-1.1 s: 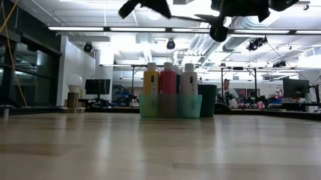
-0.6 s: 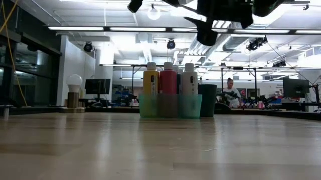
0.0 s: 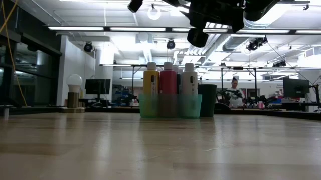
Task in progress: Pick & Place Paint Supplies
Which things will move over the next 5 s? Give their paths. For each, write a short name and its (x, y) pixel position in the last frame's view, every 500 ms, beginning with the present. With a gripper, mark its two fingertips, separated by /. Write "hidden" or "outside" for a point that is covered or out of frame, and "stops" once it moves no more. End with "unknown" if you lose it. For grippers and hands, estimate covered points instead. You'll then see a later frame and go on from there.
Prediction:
thin black paintbrush: (189, 8) (193, 23) (198, 37) (202, 52) (201, 69) (202, 76) hidden hidden hidden hidden hidden
robot's left gripper: outside outside/(176, 1) (164, 6)/(160, 13) (141, 25)/(142, 26) (131, 36)/(133, 34) (117, 34)/(119, 29) (116, 23)/(115, 15) (100, 24)/(99, 17) (80, 34)/(77, 25) (76, 48)/(77, 41) (77, 50)/(78, 44)
robot's right gripper: outside/(178, 10) (179, 3)/(179, 4) (179, 23)/(179, 24) (198, 36)/(198, 36) (195, 53)/(195, 53) (196, 65)/(198, 65) (195, 64)/(199, 66) (201, 44)/(204, 49) (204, 17)/(203, 27) (234, 30)/(231, 39) (249, 41)/(247, 50)

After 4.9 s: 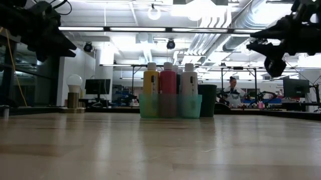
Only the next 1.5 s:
robot's left gripper: (76, 51)/(77, 44) (85, 60)/(85, 53) (89, 57)/(87, 51) (88, 58)/(87, 52)
robot's right gripper: (250, 37)/(247, 46) (247, 43)/(245, 51) stops

